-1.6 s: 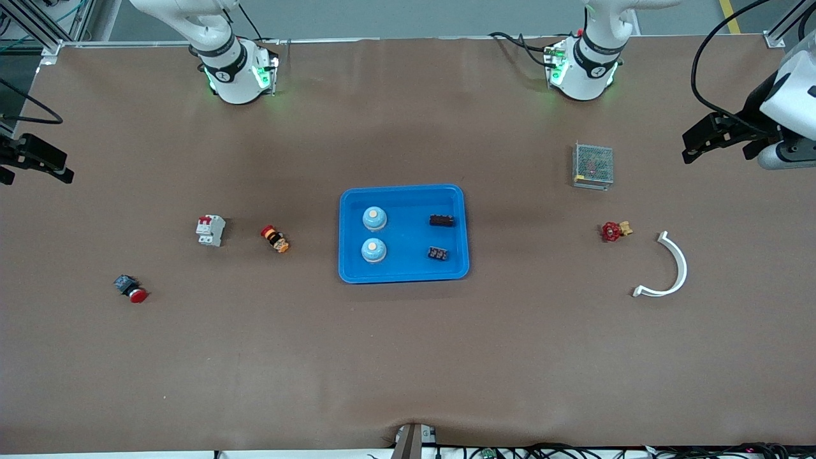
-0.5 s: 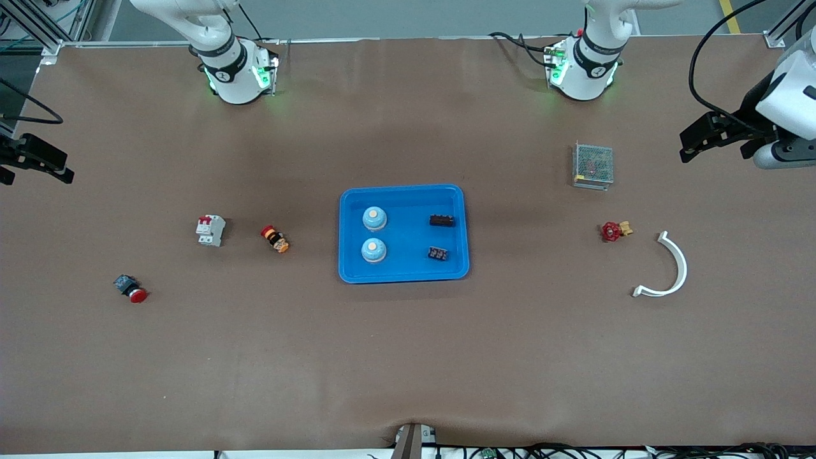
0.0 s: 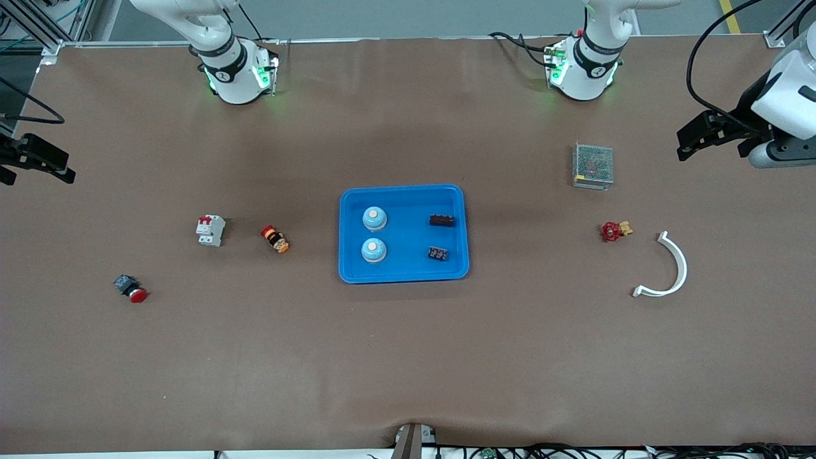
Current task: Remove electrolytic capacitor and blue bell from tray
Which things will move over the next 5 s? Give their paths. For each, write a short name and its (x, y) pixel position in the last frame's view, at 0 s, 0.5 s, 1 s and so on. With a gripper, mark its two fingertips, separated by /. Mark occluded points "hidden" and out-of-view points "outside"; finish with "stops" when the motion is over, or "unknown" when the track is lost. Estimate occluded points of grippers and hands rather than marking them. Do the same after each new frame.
robot's left gripper: (681, 157)/(737, 153) (677, 157)/(732, 154) (650, 160)/(702, 151) (576, 184)/(619, 169) (524, 198)/(559, 177) (483, 207)/(510, 181) (459, 215)/(478, 187) (447, 226)/(460, 196) (438, 232)/(446, 203) (439, 230)/(444, 206) (440, 227)/(442, 216)
robot's right gripper: (17, 181)/(72, 179) (32, 183)/(87, 179) (77, 187)/(131, 177) (131, 188)/(181, 180) (221, 185)/(269, 182) (282, 197)/(325, 195) (298, 205)/(338, 203) (314, 211)/(352, 208) (330, 215)/(366, 212) (344, 224)/(378, 220) (352, 225)/(384, 220)

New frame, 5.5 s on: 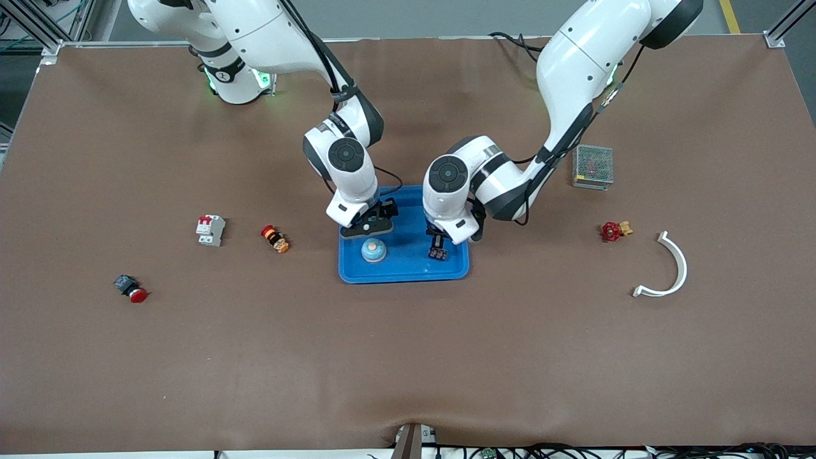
light blue bell: hidden hidden hidden hidden hidden hidden hidden (193, 243) (156, 248) (141, 249) (140, 252)
robot's left gripper: (438, 237)/(439, 227) (464, 237)/(466, 226) (517, 240)/(520, 229) (562, 230)/(566, 220) (590, 218)/(597, 209) (589, 214)/(596, 206) (586, 215)/(594, 206) (585, 233)/(606, 208) (577, 245)/(599, 218) (530, 253)/(548, 223) (479, 254)/(494, 222)
robot's right gripper: (356, 225)/(387, 220) (357, 225)/(388, 219) (360, 222)/(391, 217) (364, 222)/(386, 219) (365, 222)/(386, 219) (344, 214)/(368, 210) (259, 233)/(284, 223) (177, 251)/(198, 235) (144, 258)/(163, 239) (132, 259)/(150, 240) (132, 263)/(148, 244)

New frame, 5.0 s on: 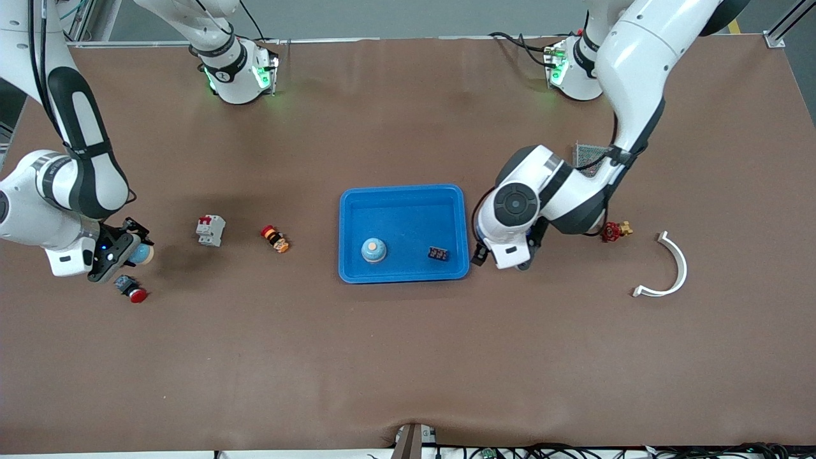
light blue bell: (140, 252) (147, 253) (153, 254) (158, 255) (158, 255) (158, 255) (158, 255) (158, 255) hidden hidden (158, 255)
robot's left gripper: (477, 254)/(492, 222) (446, 255)/(456, 228) (434, 258)/(440, 234) (430, 261)/(435, 239) (433, 260)/(436, 244) (434, 260)/(436, 248) (438, 268)/(441, 256) (474, 263)/(478, 250) (525, 266)/(531, 253) (575, 270)/(583, 259) (614, 270)/(625, 261)
robot's right gripper: (133, 263)/(149, 244) (142, 263)/(157, 245) (148, 264)/(163, 246) (151, 264)/(166, 246) (152, 264)/(167, 247) (147, 268)/(168, 243) (151, 268)/(172, 241) (135, 274)/(161, 246) (159, 265)/(193, 244) (205, 255)/(243, 246) (264, 255)/(302, 257)

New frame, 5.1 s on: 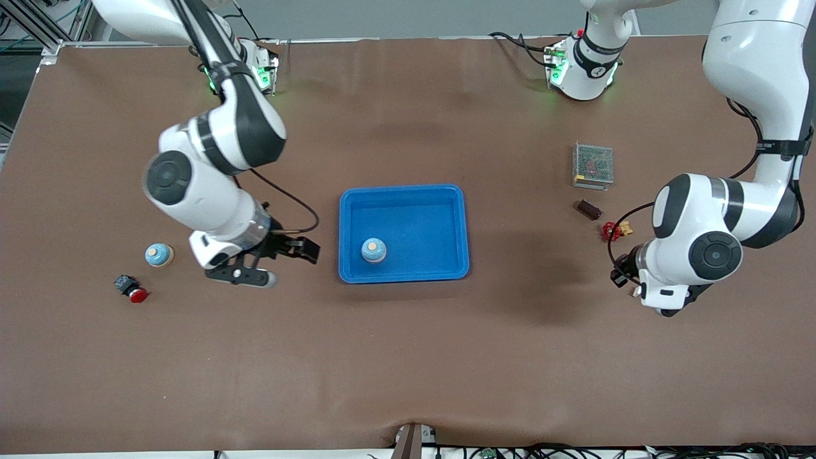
robot's left gripper: (619, 269)/(630, 260) (638, 262)/(649, 255) (625, 264)/(636, 257) (622, 263)/(632, 256) (622, 265)/(632, 258) (611, 277)/(638, 258) (617, 282)/(646, 263) (621, 280)/(653, 261) (631, 284)/(668, 269) (646, 283)/(689, 271) (647, 279)/(692, 269)
robot's right gripper: (278, 255)/(315, 260) (322, 258)/(357, 263) (336, 253)/(370, 256) (349, 247)/(383, 249) (351, 247)/(384, 249) (351, 249)/(384, 250) (354, 249)/(387, 249) (354, 252)/(386, 252) (356, 250)/(388, 250) (359, 251)/(390, 250) (363, 252)/(386, 252)

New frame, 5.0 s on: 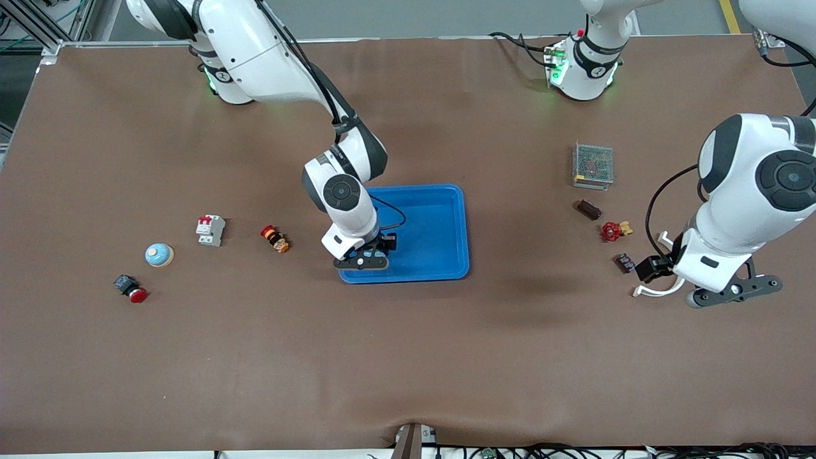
light blue bell: (374, 250) (355, 254) (327, 259) (280, 268) (243, 271) (231, 271) (230, 272) (233, 272) stops
robot's left gripper: (647, 279)/(693, 269) (661, 271)/(710, 262) (658, 250)/(708, 243) (658, 207)/(711, 200) (679, 179)/(734, 177) stops
robot's right gripper: (363, 252)/(386, 252) (356, 248)/(380, 248) (314, 254)/(340, 251) (262, 272)/(288, 262) (230, 272)/(254, 259) (217, 278)/(239, 263) (218, 279)/(239, 264) (224, 279)/(245, 266) (228, 280)/(248, 267) (227, 281)/(249, 267) (221, 284)/(251, 265)

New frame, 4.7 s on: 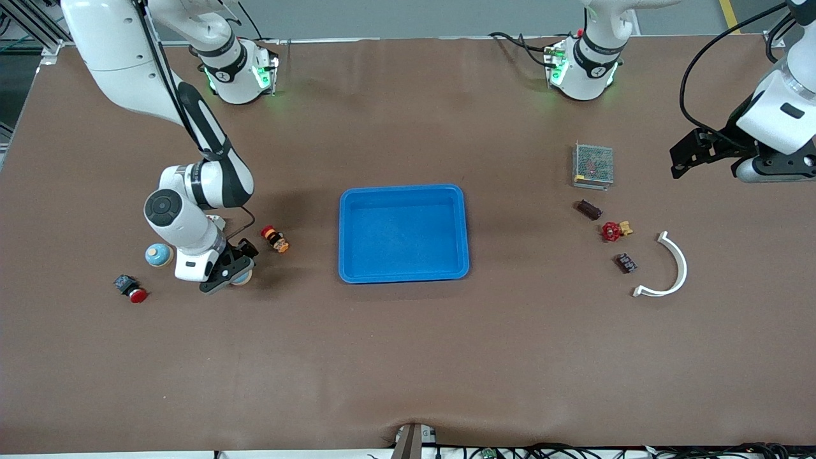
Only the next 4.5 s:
robot's right gripper: (223, 283)/(250, 265) (219, 283)/(249, 263) (207, 267)/(240, 247) (200, 222)/(242, 209) (145, 181)/(193, 171) (79, 167)/(131, 164) (33, 176)/(88, 177) (11, 191)/(67, 193) stops

